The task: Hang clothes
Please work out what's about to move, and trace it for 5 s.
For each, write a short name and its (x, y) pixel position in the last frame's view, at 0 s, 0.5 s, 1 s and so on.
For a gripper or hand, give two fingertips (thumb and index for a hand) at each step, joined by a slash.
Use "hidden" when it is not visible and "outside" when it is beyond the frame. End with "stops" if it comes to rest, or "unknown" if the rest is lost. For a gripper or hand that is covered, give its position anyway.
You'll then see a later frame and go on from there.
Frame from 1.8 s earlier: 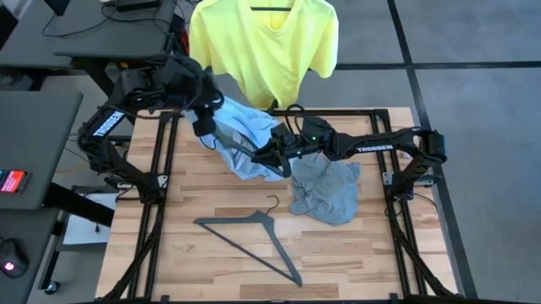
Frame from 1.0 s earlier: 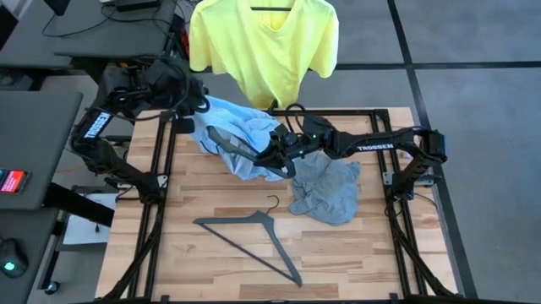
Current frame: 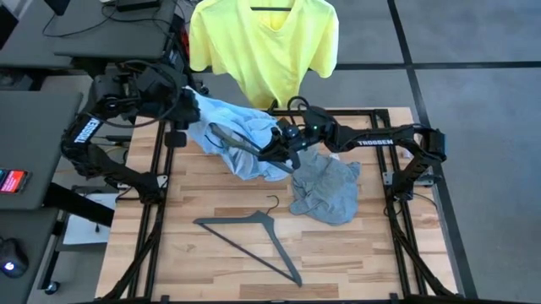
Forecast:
light blue shirt: (236, 135) (237, 137) (238, 139) (233, 144) (225, 152) (225, 152) (225, 152) (225, 152) (225, 151) (227, 144) (229, 137)
dark gray hanger: (237, 142) (238, 144) (240, 145) (235, 142) (235, 133) (237, 127) (240, 120) (237, 119) (234, 120) (235, 111) (236, 101)
robot's left gripper: (200, 111)/(199, 119) (202, 118)/(201, 125) (218, 130)/(216, 137) (221, 137)/(220, 140) (207, 131)/(207, 134) (210, 120)/(211, 123) (212, 119)/(212, 123) (208, 120)/(208, 124) (199, 122)/(199, 125) (200, 117)/(200, 120) (197, 102)/(198, 105)
robot's right gripper: (257, 158)/(256, 156) (260, 161)/(258, 159) (261, 160)/(260, 158) (262, 159)/(260, 155) (297, 136)/(297, 129) (290, 157)/(291, 151) (262, 154)/(264, 148) (268, 143)/(269, 143) (289, 122)/(289, 122) (300, 108)/(300, 108) (307, 101)/(307, 101)

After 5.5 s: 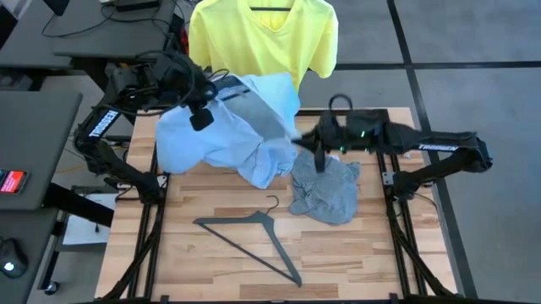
light blue shirt: (231, 130) (234, 136) (235, 141) (238, 140) (249, 124) (260, 108) (265, 92) (261, 77) (256, 61) stops
dark gray hanger: (238, 92) (243, 100) (243, 108) (243, 110) (246, 88) (250, 66) (253, 52) hidden hidden hidden (263, 3)
robot's left gripper: (209, 92)/(210, 95) (221, 101)/(222, 104) (224, 110)/(224, 113) (224, 115)/(224, 117) (223, 89)/(226, 101) (205, 68)/(212, 81) (203, 68)/(211, 80) (203, 68)/(211, 80) (202, 70)/(210, 81) (202, 70)/(209, 82) (196, 77)/(205, 88)
robot's right gripper: (292, 141)/(292, 141) (292, 149)/(293, 144) (292, 125)/(296, 114) (280, 129)/(281, 119) (286, 112)/(287, 110) (296, 68)/(297, 67) (301, 41)/(302, 40) (291, 22)/(292, 21) (294, 8)/(295, 7) (296, 11)/(297, 10) (311, 28)/(320, 17)

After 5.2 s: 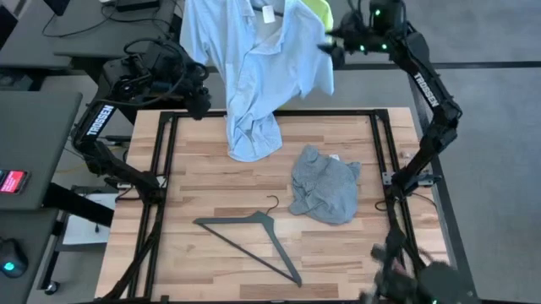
gray T-shirt: (325, 186) (325, 186) (325, 186) (319, 189) (306, 198) (296, 186) (328, 191) (327, 192) (327, 193) (323, 194) (311, 187)
robot's left gripper: (203, 86)/(211, 96) (214, 127)/(217, 139) (213, 170)/(216, 180) (226, 176)/(230, 186) (227, 179)/(231, 188) (243, 174)/(247, 183) stops
robot's right gripper: (316, 46)/(324, 35) (300, 142)/(303, 132) (315, 196)/(323, 187) (319, 205)/(326, 196) (303, 190)/(303, 189) (321, 155)/(322, 154) (351, 207)/(354, 204) (326, 200)/(328, 194) (348, 167)/(355, 162) (344, 185)/(348, 182) (338, 140)/(338, 140)

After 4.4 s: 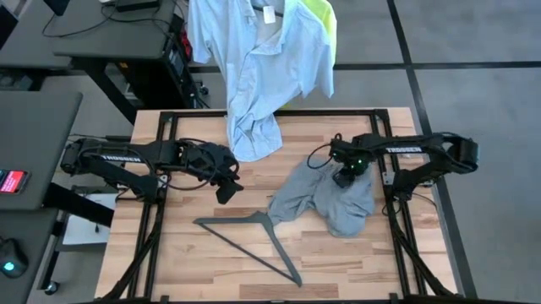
gray T-shirt: (326, 194) (312, 191) (309, 173) (315, 184) (318, 190) (321, 195) (322, 197) (322, 199) (323, 200) (321, 187) (320, 182)
robot's left gripper: (240, 179)/(243, 188) (240, 179)/(244, 188) (243, 178)/(246, 186) (246, 178)/(250, 187) (276, 189)/(279, 198) (272, 194)/(275, 203) (266, 200)/(269, 208) (260, 203)/(262, 211) (255, 203)/(256, 212) (255, 188)/(256, 198) (280, 174)/(282, 183)
robot's right gripper: (346, 180)/(352, 175) (334, 160)/(334, 159) (345, 171)/(345, 171) (360, 220)/(365, 216) (339, 209)/(346, 203) (345, 267)/(349, 260) (352, 221)/(360, 217) (349, 222)/(361, 217) (352, 208)/(352, 208) (351, 162)/(351, 162) (342, 154)/(342, 154)

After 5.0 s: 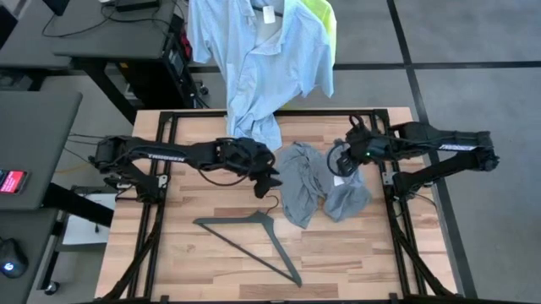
gray T-shirt: (320, 182) (321, 182) (321, 182) (318, 182) (297, 177) (291, 186) (289, 201) (289, 209) (290, 206) (293, 196) (295, 188)
dark gray hanger: (255, 239) (255, 239) (255, 239) (255, 239) (255, 239) (255, 239) (255, 239) (255, 239) (256, 240) (261, 248) (261, 249)
robot's left gripper: (280, 174)/(282, 183) (298, 162)/(299, 171) (313, 163)/(314, 174) (311, 164)/(311, 165) (254, 145)/(254, 145) (237, 152)/(237, 152) (242, 217)/(242, 217) (238, 198)/(238, 202) (226, 231)/(227, 233) (230, 248)/(231, 250) (228, 259)/(229, 260)
robot's right gripper: (342, 154)/(342, 154) (333, 161)/(333, 161) (331, 162)/(331, 162) (333, 162)/(333, 162) (350, 151)/(351, 149) (348, 163)/(350, 160) (356, 212)/(358, 210) (332, 207)/(336, 203) (304, 214)/(308, 208) (311, 194)/(313, 188) (307, 159)/(309, 153)

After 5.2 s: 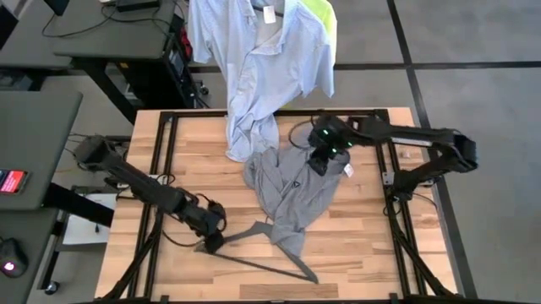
dark gray hanger: (260, 248) (260, 248) (260, 248) (256, 249) (244, 241) (232, 222) (232, 222) (230, 221) (228, 220) (230, 215) (234, 205)
hand on the right: outside outside outside outside (452, 68)/(464, 70) outside (473, 79)/(467, 87) (480, 69)/(475, 75) (482, 69)/(477, 76) (495, 71)/(489, 76) (516, 69)/(511, 72)
robot's left gripper: (218, 241)/(219, 243) (227, 227)/(227, 234) (232, 236)/(233, 245) (231, 231)/(232, 234) (224, 217)/(224, 219) (223, 206)/(223, 206) (220, 194)/(219, 202) (218, 194)/(216, 201) (220, 189)/(218, 197) (215, 195)/(215, 197) (215, 188)/(214, 190)
robot's right gripper: (307, 164)/(309, 158) (315, 217)/(318, 212) (320, 256)/(325, 251) (317, 260)/(322, 256) (309, 253)/(314, 249) (296, 237)/(300, 232) (297, 243)/(300, 239) (297, 252)/(301, 248) (294, 257)/(298, 253) (295, 256)/(298, 252) (287, 255)/(290, 251)

